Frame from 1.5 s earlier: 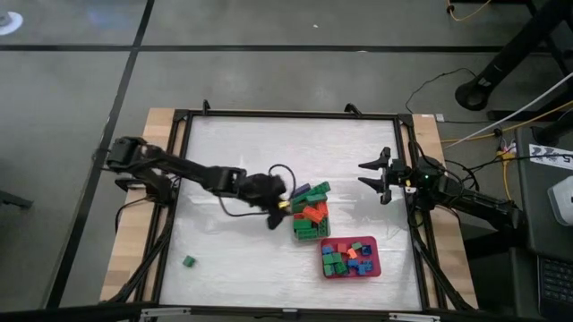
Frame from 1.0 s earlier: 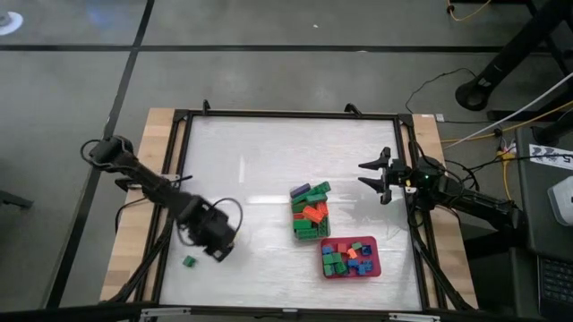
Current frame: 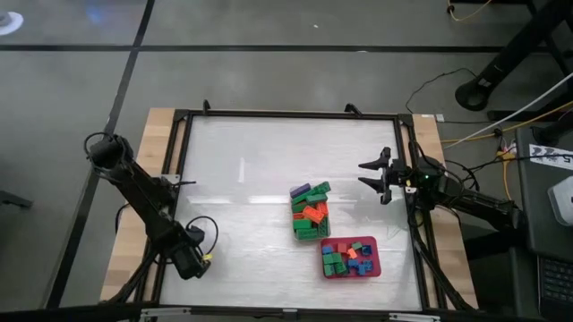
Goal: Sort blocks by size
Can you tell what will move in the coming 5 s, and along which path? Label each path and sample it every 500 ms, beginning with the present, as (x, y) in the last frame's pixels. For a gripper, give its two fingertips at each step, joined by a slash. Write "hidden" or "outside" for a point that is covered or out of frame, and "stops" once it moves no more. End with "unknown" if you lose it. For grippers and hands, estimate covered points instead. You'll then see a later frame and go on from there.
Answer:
small green block: hidden hidden hidden (263, 235) (325, 242) (351, 244) (346, 257) (343, 262) (343, 259) (344, 255) (346, 250)
robot's left gripper: (186, 262)/(192, 267) (190, 259)/(196, 264) (204, 258)/(207, 260) (264, 236)/(266, 239) (336, 238)/(336, 242) (353, 245)/(354, 255) (347, 257)/(348, 267) (344, 266)/(344, 276) (345, 261)/(345, 271) (347, 253)/(347, 263) (348, 249)/(348, 258)
robot's right gripper: (358, 178)/(358, 167) (358, 178)/(358, 167) (358, 178)/(358, 167) (358, 178)/(358, 167) (358, 178)/(358, 167) (358, 178)/(358, 167) (358, 178)/(358, 167) (358, 178)/(358, 167) (359, 173)/(359, 164) (366, 188)/(361, 180) (368, 210)/(361, 200)

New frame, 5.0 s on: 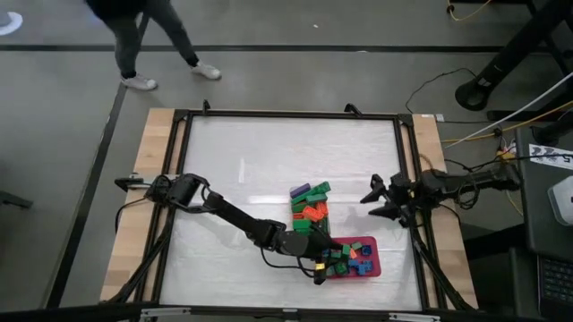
robot's left gripper: (348, 249)/(348, 258) (346, 249)/(347, 259) (342, 257)/(342, 267) (341, 258)/(341, 268) (341, 256)/(341, 265) (339, 253)/(339, 263) (297, 210)/(297, 221) (240, 162)/(240, 175) (243, 161)/(244, 171) (232, 165)/(232, 174) (226, 175)/(226, 183)
robot's right gripper: (368, 210)/(361, 200) (341, 229)/(338, 215) (329, 250)/(324, 236) (334, 251)/(331, 237) (339, 253)/(337, 239) (342, 254)/(339, 240) (364, 236)/(359, 221) (403, 205)/(395, 189) (396, 208)/(389, 193) (390, 224)/(380, 211) (399, 219)/(389, 206)

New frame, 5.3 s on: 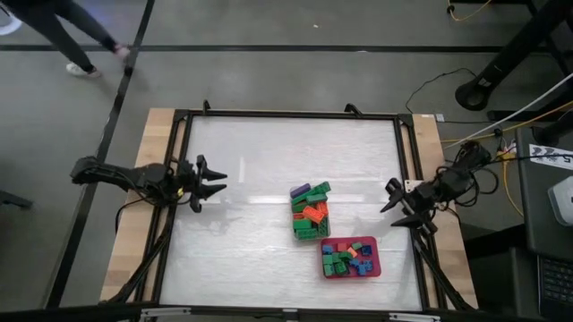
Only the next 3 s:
robot's right gripper: (391, 225)/(381, 213) (378, 220)/(370, 208) (376, 221)/(367, 210) (363, 204)/(358, 192) (355, 182)/(357, 170) stops

